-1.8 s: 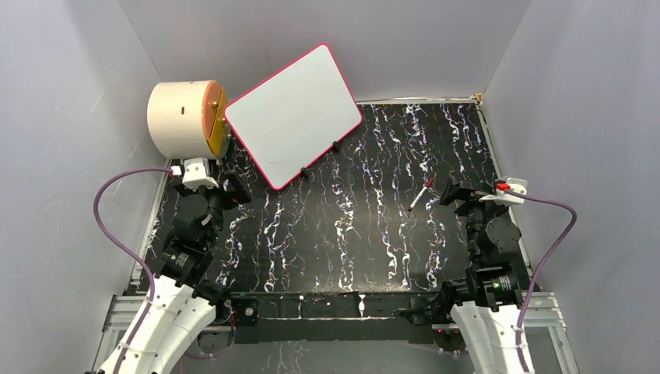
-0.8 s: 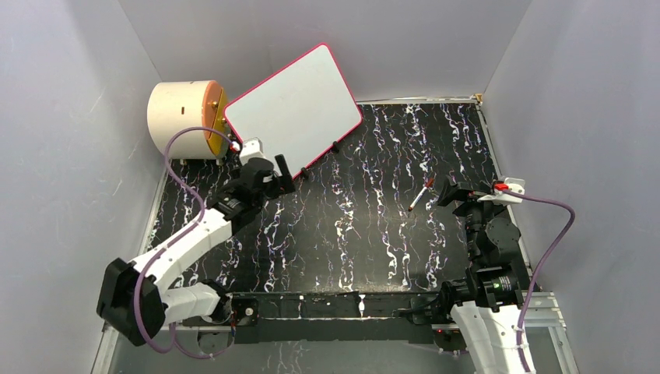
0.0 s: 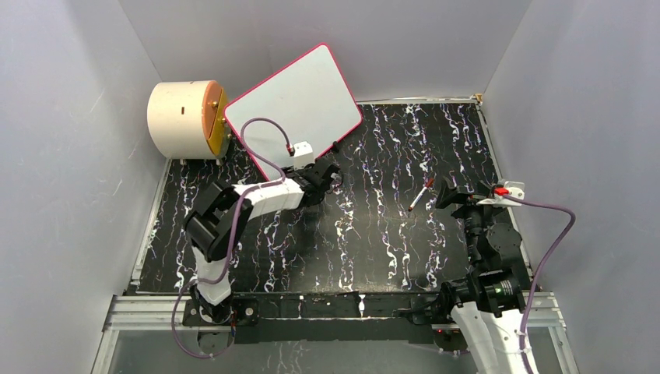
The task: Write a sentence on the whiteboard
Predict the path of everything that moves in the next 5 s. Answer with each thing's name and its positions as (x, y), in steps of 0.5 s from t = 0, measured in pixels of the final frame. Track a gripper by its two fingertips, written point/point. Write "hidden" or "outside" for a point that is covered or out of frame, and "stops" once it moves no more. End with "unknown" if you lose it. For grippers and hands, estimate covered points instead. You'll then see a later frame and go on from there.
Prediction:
red-framed whiteboard: (295, 116) (295, 115) (295, 115) (295, 122) (297, 134) (307, 150) (316, 159) stops
robot's left gripper: (293, 186)/(315, 179) (302, 178)/(316, 173) (298, 174)/(306, 170) (293, 178)/(297, 176) (286, 199)/(290, 198) (294, 215)/(298, 214) (301, 224)/(306, 223) (296, 230)/(312, 228) (283, 205)/(314, 203) (261, 173)/(297, 179) (225, 163)/(260, 160)
robot's right gripper: (445, 176)/(478, 180) (443, 178)/(476, 181) (444, 178)/(477, 181) (444, 178)/(477, 181) (444, 178)/(477, 182) (444, 179)/(478, 182) (443, 179)/(477, 182) (439, 180)/(472, 182) (425, 171)/(455, 176) (417, 181)/(445, 193) (407, 191)/(433, 202)

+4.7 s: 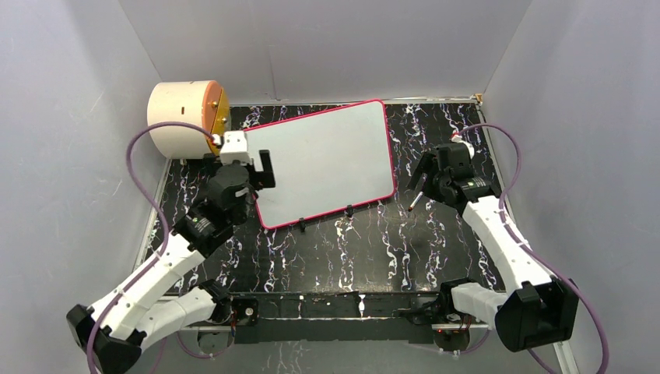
white marker pen: (419, 196) (419, 196) (419, 196) (421, 197) (420, 198) (387, 195) (356, 202) (333, 207) (327, 207) stops
red marker cap: hidden hidden hidden hidden hidden hidden (333, 186) (317, 195) (310, 196) (308, 195) (304, 194)
robot's left gripper: (233, 162)/(268, 160) (221, 165)/(256, 162) (222, 165)/(256, 162) (226, 165)/(260, 164) (240, 167)/(272, 169) (260, 180)/(287, 184) (278, 188)/(300, 189) (297, 190)/(311, 185) (307, 192)/(313, 188) (311, 191)/(312, 190) (305, 191)/(306, 189)
robot's right gripper: (411, 184)/(438, 195) (412, 200)/(432, 210) (414, 196)/(426, 202) (419, 200)/(423, 202) (419, 201)/(421, 202) (387, 195)/(389, 195) (355, 206)/(357, 205) (336, 213)/(337, 211) (330, 211)/(331, 209) (328, 209)/(329, 207) (318, 207)/(334, 190)

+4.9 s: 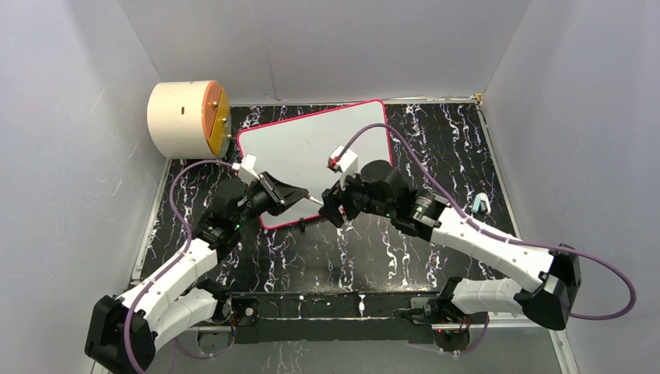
white marker pen: (326, 205) (319, 193) (318, 189) (318, 188) (317, 187) (319, 190) (325, 197) (340, 191) (359, 184) (369, 186) (370, 189)
red marker cap: (305, 195) (297, 188) (295, 185) (295, 184) (295, 183) (297, 186) (291, 188) (295, 195) hidden hidden hidden
robot's left gripper: (306, 191)/(307, 190) (299, 184)/(299, 183) (296, 181)/(296, 180) (298, 180)/(297, 178) (298, 180)/(298, 178) (298, 179)/(297, 177) (287, 180)/(287, 178) (296, 190)/(296, 189) (317, 222)/(320, 222) (314, 248)/(317, 249) (314, 248)/(317, 249)
robot's right gripper: (319, 210)/(334, 192) (328, 193)/(342, 185) (322, 189)/(329, 186) (322, 188)/(325, 187) (322, 188)/(323, 187) (323, 189)/(324, 188) (336, 197)/(337, 197) (351, 199)/(353, 198) (374, 187)/(376, 186) (376, 189)/(378, 189) (377, 192)/(380, 191)

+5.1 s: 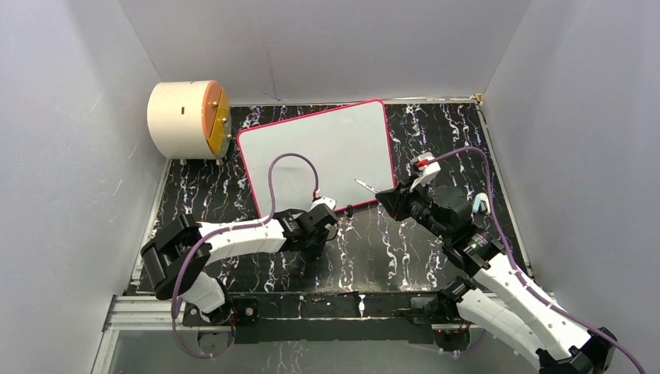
white marker pen: (370, 189) (372, 191) (370, 195) (366, 182) (360, 179) (353, 179) (348, 182) (338, 186) (332, 189) stops
robot's left gripper: (312, 245)/(320, 248) (303, 226)/(326, 233) (279, 172)/(310, 178) (236, 143)/(266, 140) (226, 135)/(245, 128) (249, 130)/(256, 126) (256, 139)/(257, 139) (263, 150)/(264, 150) (267, 154)/(268, 154) (266, 160)/(270, 161) (261, 134)/(268, 136)
robot's right gripper: (378, 193)/(380, 192) (379, 195)/(381, 194) (376, 197)/(378, 196) (373, 185)/(375, 184) (366, 182)/(368, 180) (359, 181)/(361, 180) (356, 184)/(358, 182) (345, 186)/(347, 184) (338, 192)/(340, 190) (331, 195)/(333, 192) (332, 192)/(334, 190)

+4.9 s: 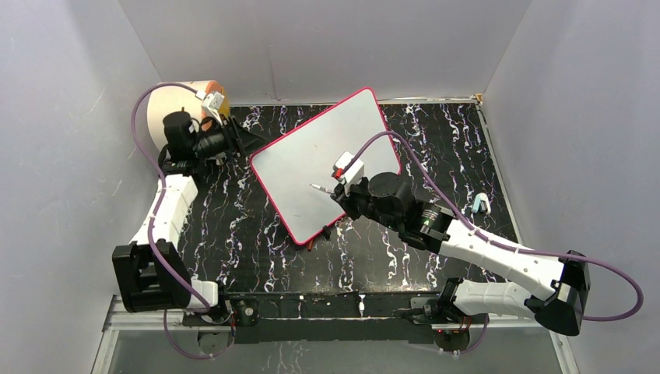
robot's left gripper: (261, 138)/(268, 140) (274, 135)/(280, 135) (284, 136)/(289, 136) (287, 143)/(288, 143) stops
robot's right gripper: (332, 194)/(334, 191) (332, 189)/(334, 186) (331, 189)/(333, 186) (326, 183)/(328, 181) (316, 187)/(318, 184) (307, 188)/(309, 185) (290, 186)/(292, 183) (282, 184)/(284, 182) (280, 182)/(281, 180) (282, 184)/(284, 181) (285, 192)/(287, 189)

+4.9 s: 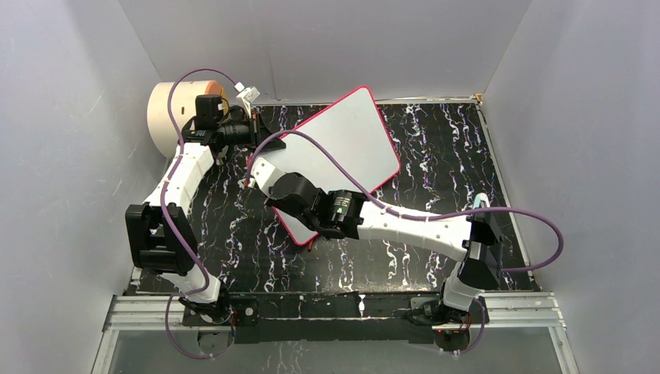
robot's right gripper: (284, 190)/(286, 188) (287, 198)/(288, 195) (285, 186)/(287, 184) (282, 179)/(284, 177) (282, 181)/(284, 178) (283, 180)/(285, 178) (281, 180)/(283, 178) (285, 174)/(287, 171) (289, 177)/(292, 175) (294, 182)/(296, 180) (295, 188)/(297, 185)

